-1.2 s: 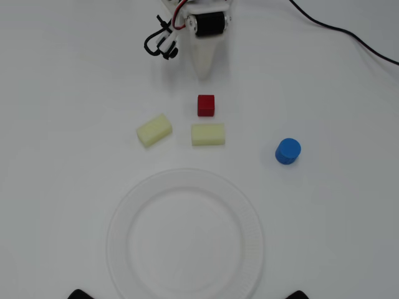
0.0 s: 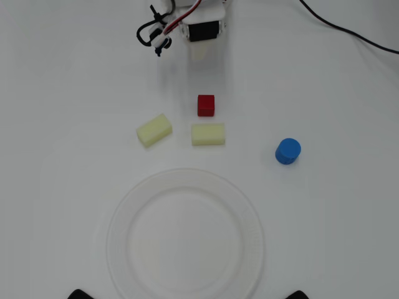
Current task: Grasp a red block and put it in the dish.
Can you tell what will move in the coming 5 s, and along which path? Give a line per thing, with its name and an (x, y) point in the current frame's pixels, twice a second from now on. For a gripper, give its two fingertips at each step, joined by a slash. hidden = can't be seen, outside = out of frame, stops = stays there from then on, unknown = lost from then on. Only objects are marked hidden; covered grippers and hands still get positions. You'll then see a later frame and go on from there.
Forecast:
red block: (206, 105) (206, 105) (206, 105) (206, 101) (203, 120) (198, 153) (192, 186) (193, 196) (195, 199) stops
white gripper: (199, 61)/(198, 59) (205, 88)/(199, 76) (215, 118)/(202, 95) (209, 112)/(203, 95) (204, 129)/(200, 114) (199, 162)/(195, 146) (195, 195)/(189, 178) (199, 203)/(189, 183) (205, 185)/(188, 165) (212, 103)/(186, 90) (201, 91)/(186, 79)

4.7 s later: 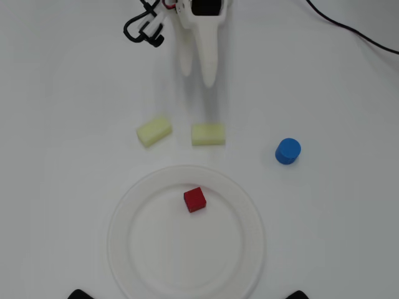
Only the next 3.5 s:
white gripper: (209, 87)/(186, 76) (196, 94)/(186, 80) (189, 79)/(188, 77) (200, 78)/(199, 76) stops

